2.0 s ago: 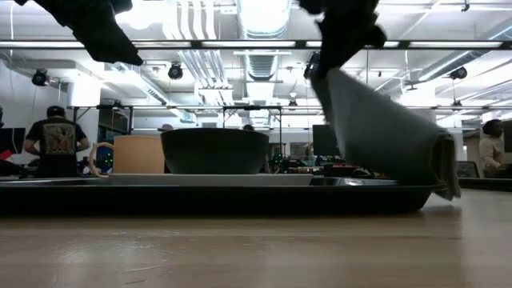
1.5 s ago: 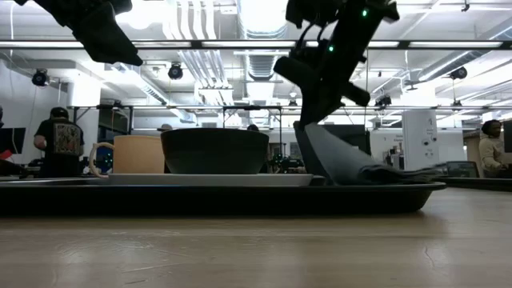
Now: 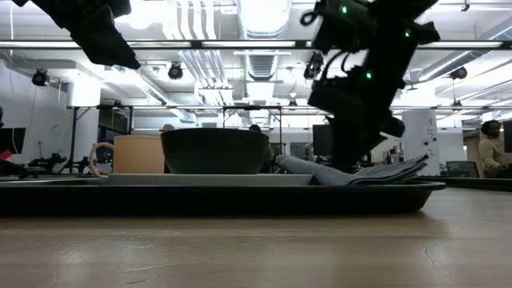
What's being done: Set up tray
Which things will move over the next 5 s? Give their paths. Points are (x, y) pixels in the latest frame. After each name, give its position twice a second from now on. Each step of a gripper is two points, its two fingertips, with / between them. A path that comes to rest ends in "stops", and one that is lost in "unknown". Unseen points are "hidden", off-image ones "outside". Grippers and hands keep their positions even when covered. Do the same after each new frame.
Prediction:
grey folded cloth napkin: (354, 172) (354, 172) (354, 173) (338, 173) (330, 174) (330, 174) (331, 176) (327, 177) stops
black tray: (216, 197) (216, 197) (216, 197) (196, 198) (190, 198) stops
dark green bowl: (214, 150) (214, 150) (214, 150) (195, 151) (190, 151) (190, 151) (190, 151) (186, 151) (182, 151) stops
light grey plate: (210, 181) (210, 181) (210, 181) (186, 181) (181, 181) (181, 181) (181, 181) (176, 181) (172, 181) stops
peach mug: (133, 158) (133, 158) (133, 158) (123, 158) stops
robot's right gripper: (335, 170)/(342, 170) (349, 180)/(352, 180) (349, 179)/(349, 179) (329, 207)/(329, 207) (314, 190)/(314, 190) (289, 165)/(289, 165) (273, 188)/(273, 188) (274, 186)/(274, 186) (266, 184)/(266, 184) (294, 145)/(294, 145) (280, 156)/(280, 156)

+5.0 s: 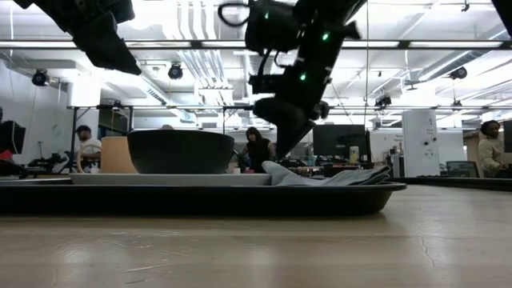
grey folded cloth napkin: (325, 177) (326, 177) (326, 178) (325, 178) (327, 178) (333, 178) (339, 178) (362, 178) (385, 179) (403, 179) (406, 177)
black tray: (190, 198) (190, 198) (190, 198) (190, 198) (193, 198) (198, 198) (203, 198) (223, 198) (243, 200) (256, 202) (256, 202)
dark green bowl: (181, 151) (181, 151) (181, 151) (181, 151) (183, 151) (187, 151) (192, 151) (209, 150) (225, 149) (234, 148) (234, 148)
light grey plate: (171, 181) (171, 181) (171, 181) (171, 181) (173, 181) (179, 181) (185, 181) (204, 181) (222, 181) (231, 182) (231, 182)
peach mug: (120, 158) (120, 158) (120, 158) (120, 158) (121, 158) (123, 158) (125, 158) (134, 158) (143, 157) (150, 157) (150, 157)
robot's right gripper: (280, 156)/(280, 156) (266, 156)/(266, 156) (279, 184)/(279, 184) (289, 157)/(289, 157) (332, 153)/(332, 153) (355, 185)/(355, 185) (388, 204)/(388, 204) (422, 205)/(422, 205) (453, 207)/(453, 207) (460, 190)/(460, 190) (399, 117)/(399, 117)

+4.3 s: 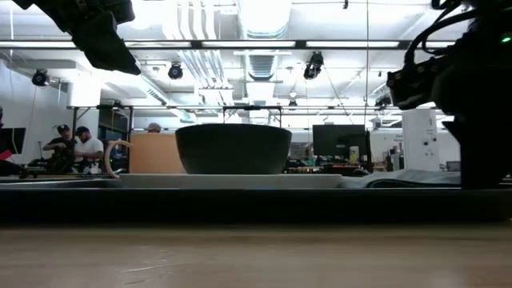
dark green bowl: (234, 148) (234, 148) (234, 148) (234, 148) (230, 148) (222, 147) stops
light grey plate: (230, 182) (231, 182) (231, 182) (231, 182) (225, 182) (217, 182) stops
robot's left gripper: (139, 71)/(137, 65) (142, 65)/(140, 58) (142, 62)/(140, 56) (142, 63)/(140, 56) (142, 63)/(140, 56) (143, 65)/(142, 59) (134, 81)/(139, 82) (142, 95)/(150, 94) (142, 85)/(150, 84) (154, 84)/(162, 82) (158, 80)/(159, 86)
robot's right gripper: (477, 207)/(477, 207) (394, 120)/(394, 120) (420, 159)/(420, 159) (409, 185)/(409, 185) (383, 201)/(383, 201) (380, 121)/(380, 121) (376, 85)/(377, 88) (349, 71)/(352, 77) (293, 99)/(300, 102) (285, 102)/(291, 108) (290, 59)/(292, 70)

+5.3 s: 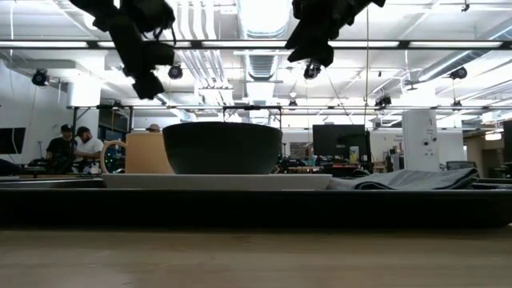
metal fork: hidden hidden hidden hidden hidden hidden hidden hidden hidden (188, 82) (209, 57)
robot's left gripper: (147, 92)/(149, 97) (143, 135)/(144, 138) (132, 148)/(129, 151) (131, 154)/(128, 155) (133, 168)/(129, 170) (134, 173)/(130, 175) (134, 187)/(131, 189) (133, 186)/(132, 186) (156, 120)/(156, 119) (177, 86)/(177, 86) (197, 70)/(196, 70)
robot's right gripper: (286, 50)/(288, 61) (285, 49)/(288, 61) (286, 45)/(288, 57) (284, 38)/(285, 51) (277, 33)/(278, 47) (277, 34)/(278, 47) (278, 29)/(278, 43) (278, 29)/(278, 43) outside/(297, 21) (297, 17)/(300, 33) (284, 30)/(291, 54)

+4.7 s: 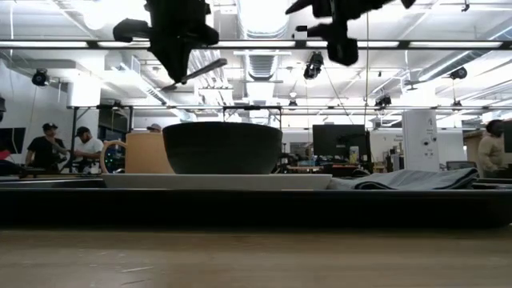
metal fork: (194, 75) (218, 45) (224, 46) (232, 45) (247, 38) (261, 31) (280, 21) (284, 24) (300, 33) (339, 37) (352, 89)
robot's left gripper: (183, 83)/(183, 83) (214, 63)/(214, 63) (224, 65)/(224, 65) (225, 65)/(224, 65) (228, 64)/(228, 64) (231, 62)/(227, 63) (260, 41)/(258, 43) (263, 39)/(261, 41) (247, 34)/(238, 40) (226, 26)/(222, 32) (222, 27)/(223, 30)
robot's right gripper: (287, 15)/(291, 35) (265, 27)/(269, 51) (226, 38)/(229, 60) (222, 39)/(225, 56) (224, 50)/(224, 52) (228, 27)/(228, 28) (274, 24)/(274, 24) (277, 23)/(277, 23) (286, 39)/(286, 40) (322, 52)/(322, 52) (341, 100)/(341, 100)

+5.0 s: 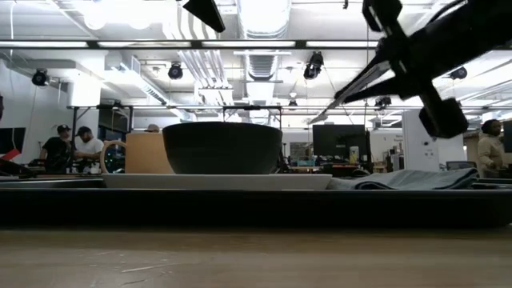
black tray: (246, 204) (244, 204) (246, 204) (256, 203) stops
dark green bowl: (222, 147) (219, 147) (222, 147) (234, 148) stops
light grey plate: (217, 182) (214, 182) (217, 182) (230, 182) stops
metal fork: (352, 89) (349, 112) (351, 128) (362, 133) (365, 103) (369, 114) (375, 144) (367, 148) (371, 150) (374, 169) (376, 182)
robot's left gripper: (222, 27)/(223, 30) (216, 33)/(216, 35) (215, 34)/(215, 36) (215, 34)/(216, 36) (215, 38)/(215, 40) (217, 52)/(218, 55) (224, 48)/(226, 50) (223, 48)/(225, 51) (221, 51)/(221, 54) (221, 51)/(221, 54) (211, 48)/(213, 50)
robot's right gripper: (341, 100)/(341, 100) (338, 139)/(338, 139) (342, 146)/(342, 146) (343, 140)/(343, 140) (360, 97)/(360, 97) (358, 116)/(358, 116) (372, 143)/(372, 143) (354, 158)/(354, 158) (354, 156)/(360, 160) (343, 141)/(354, 150) (287, 70)/(294, 76)

